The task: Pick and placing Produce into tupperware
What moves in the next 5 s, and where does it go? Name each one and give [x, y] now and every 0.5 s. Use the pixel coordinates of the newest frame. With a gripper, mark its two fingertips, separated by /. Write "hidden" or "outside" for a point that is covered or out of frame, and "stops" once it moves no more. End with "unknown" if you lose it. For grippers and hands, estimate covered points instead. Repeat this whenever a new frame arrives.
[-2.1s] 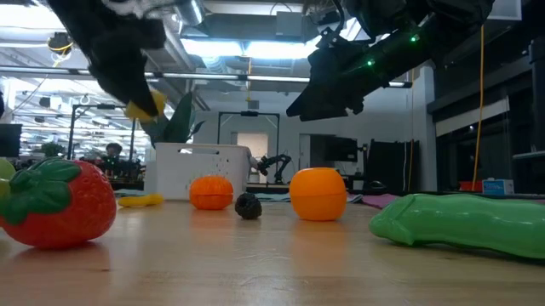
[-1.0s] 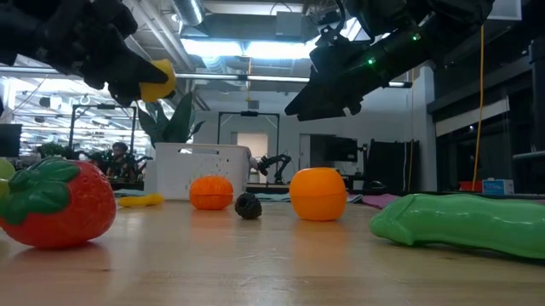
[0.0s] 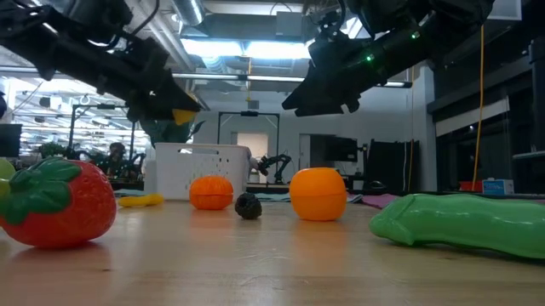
yellow toy corn piece: [183, 109] [203, 115] [202, 128] [202, 140] hidden hidden hidden hidden hidden hidden hidden
robot's left gripper: [193, 117]/[200, 109] [209, 122]/[218, 117] [206, 120]/[214, 118] [204, 141]/[211, 139] [205, 166]/[211, 167] [201, 163]/[209, 167] [202, 163]/[209, 167] [210, 139]/[216, 141] [178, 109]/[173, 103] [121, 115]/[102, 103] [64, 116]/[28, 95]

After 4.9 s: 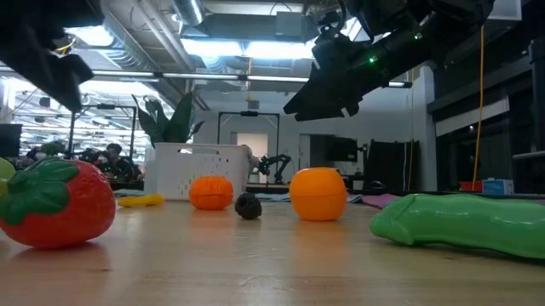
robot's left gripper: [75, 111]/[44, 90] [51, 116]/[15, 103] [46, 141]/[10, 139] [63, 139]/[35, 137] [57, 171]/[33, 180] [51, 196]/[24, 213] [56, 198]/[27, 215] [53, 200]/[31, 214] [54, 199]/[33, 211] [90, 143]/[74, 144] [115, 107]/[100, 99]

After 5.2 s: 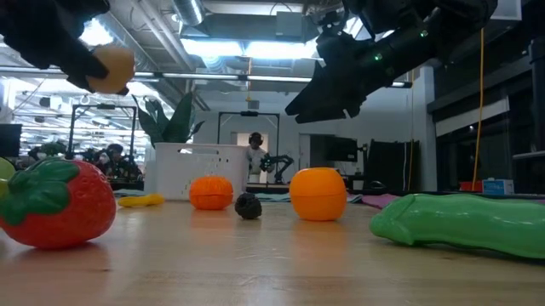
round tan toy produce: [110, 69] [130, 77] [150, 85] [170, 94] [182, 103] [198, 117] [202, 128] [204, 138] hidden hidden hidden
robot's left gripper: [126, 89]/[107, 75] [138, 102]/[118, 90] [173, 104]/[170, 98] [179, 105]/[182, 99] [187, 112]/[191, 107] [204, 130]/[208, 127] [198, 145]/[198, 143] [201, 151]/[199, 149] [202, 171]/[200, 172] [202, 172]/[199, 174] [211, 129]/[208, 128]
robot's right gripper: [287, 113]/[296, 121] [283, 105]/[292, 114] [282, 103]/[291, 112] [282, 103]/[291, 112] [282, 103]/[291, 112] [284, 106]/[292, 115] [283, 105]/[292, 114] [285, 109]/[294, 117] stops

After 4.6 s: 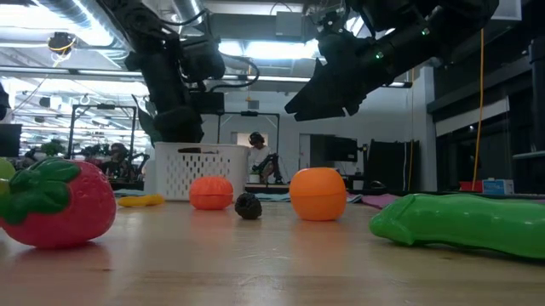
robot's left gripper: [202, 172]/[199, 174] [211, 108]/[209, 105] [173, 65]/[165, 55] [153, 65]/[140, 54] [127, 44]/[100, 25] [68, 6]/outside [94, 13]/outside [110, 41]/[67, 27] [107, 48]/[63, 35] [109, 42]/[66, 27] [109, 42]/[66, 27]
robot's right gripper: [286, 111]/[295, 119] [286, 111]/[295, 119] [285, 108]/[294, 119] [297, 103]/[295, 116] [304, 97]/[302, 115] [304, 97]/[302, 114] [300, 92]/[298, 110] [300, 89]/[296, 105] [334, 53]/[325, 73] [399, 76]/[375, 100] [394, 79]/[367, 106]

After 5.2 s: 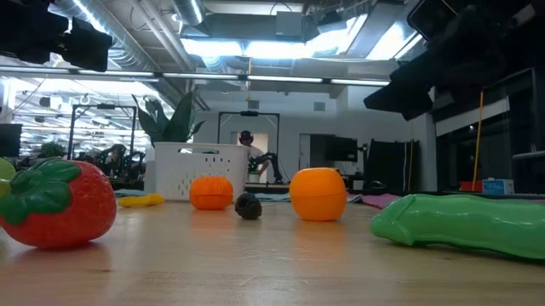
smooth toy orange: [318, 194] [318, 194] [318, 194] [318, 194] [316, 194] [314, 194] [314, 195] [311, 190] [295, 169] [278, 148] [240, 123]
robot's right gripper: [394, 80]/[366, 104] [381, 89]/[360, 110] [383, 106]/[359, 126] [373, 166]/[350, 174] [342, 205]/[323, 203] [298, 204]/[289, 200] [305, 217]/[296, 210] [302, 215]/[296, 209] [298, 210]/[294, 206] [268, 167]/[271, 173] [219, 135]/[227, 141]

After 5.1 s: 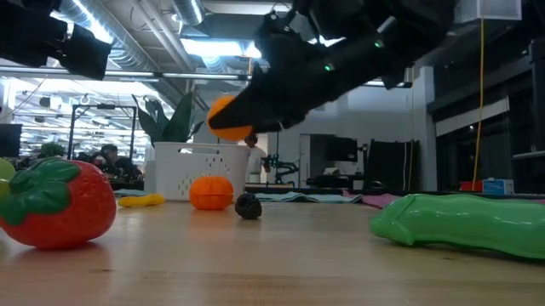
smooth toy orange: [231, 118] [220, 102] [217, 98] [216, 96] [215, 93] [216, 97] [220, 106] [220, 107] [220, 105] [218, 95] [218, 94]
robot's left gripper: [108, 50]/[65, 31] [132, 73]/[107, 70] [147, 92]/[134, 78] [163, 94]/[160, 69] [180, 96]/[179, 65] [199, 95]/[200, 63] [209, 111]/[215, 79] [210, 111]/[215, 78] [212, 110]/[216, 79] [214, 109]/[218, 80] [211, 104]/[214, 71]
robot's right gripper: [212, 127]/[221, 133] [202, 104]/[210, 115] [202, 102]/[209, 109] [201, 98]/[207, 102] [201, 98]/[207, 101] [201, 100]/[207, 101] [206, 113]/[210, 113] [205, 112]/[208, 111] [205, 113]/[210, 110] [203, 102]/[208, 100] [203, 101]/[210, 99]

